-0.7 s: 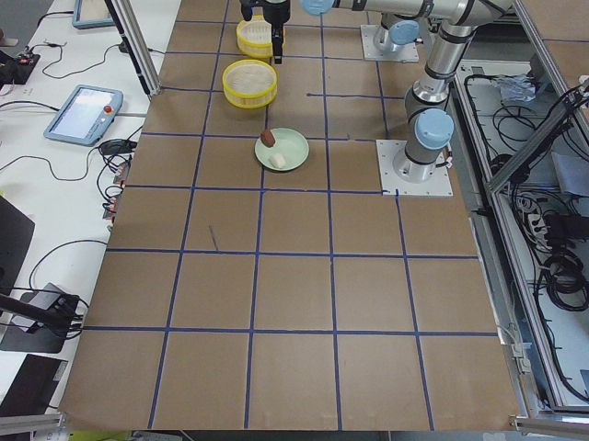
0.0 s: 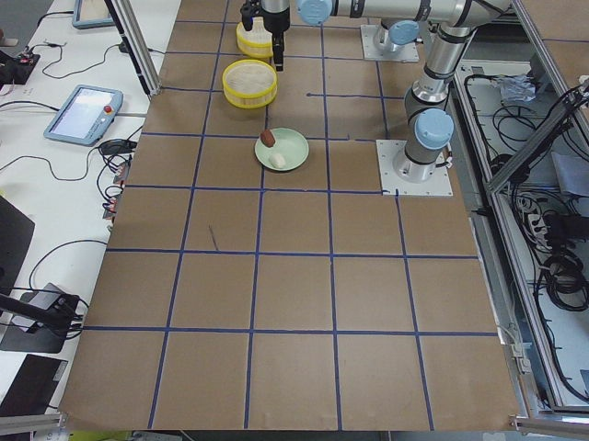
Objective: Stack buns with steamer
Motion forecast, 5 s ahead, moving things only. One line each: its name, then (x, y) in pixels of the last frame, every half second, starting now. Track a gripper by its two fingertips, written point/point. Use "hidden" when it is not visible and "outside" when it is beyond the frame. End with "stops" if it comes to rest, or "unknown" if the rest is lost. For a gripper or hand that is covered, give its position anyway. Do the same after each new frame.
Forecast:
white bun: (278, 160) (278, 160) (278, 160) (278, 160) (276, 156) (266, 132) (255, 111) (244, 89) hidden hidden hidden
robot's left gripper: (279, 69)/(279, 50) (274, 106)/(275, 87) (269, 145)/(272, 127) (275, 165)/(280, 148) (276, 159)/(277, 155) (265, 125)/(264, 123) (257, 82)/(256, 80) (255, 73)/(249, 65) (257, 86)/(245, 66) (261, 119)/(260, 101) (265, 139)/(270, 124)
robot's right gripper: outside outside outside outside outside outside outside (256, 3)/outside (259, 14)/(260, 4) (263, 24)/(265, 14) (264, 23)/(265, 19)

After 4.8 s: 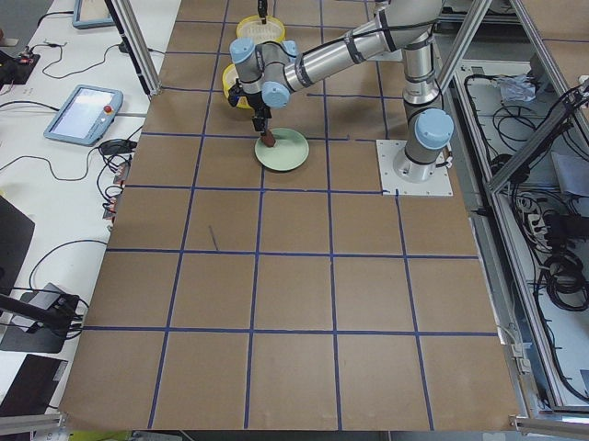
brown bun: (268, 138) (267, 138) (266, 138) hidden hidden hidden hidden (234, 73) stops
yellow steamer tier: (260, 36) (254, 35) (247, 34) (245, 42) (248, 60) (249, 68) stops
robot's left gripper: (264, 134)/(268, 118) (266, 142)/(270, 130) (267, 139)/(269, 135) (264, 134)/(264, 132) (259, 118)/(258, 117) (248, 85)/(247, 84) (243, 59)/(242, 57) (248, 62)/(235, 51) (253, 72)/(237, 53) (273, 74)/(266, 54) (287, 70)/(283, 52)
robot's right gripper: (264, 24)/(265, 19) (260, 17)/(260, 16) (252, 11)/(252, 10) (252, 29)/(252, 28) (258, 48)/(258, 47) (258, 52)/(259, 51) (259, 53)/(259, 52) (255, 50)/(260, 42) (259, 11)/outside outside outside

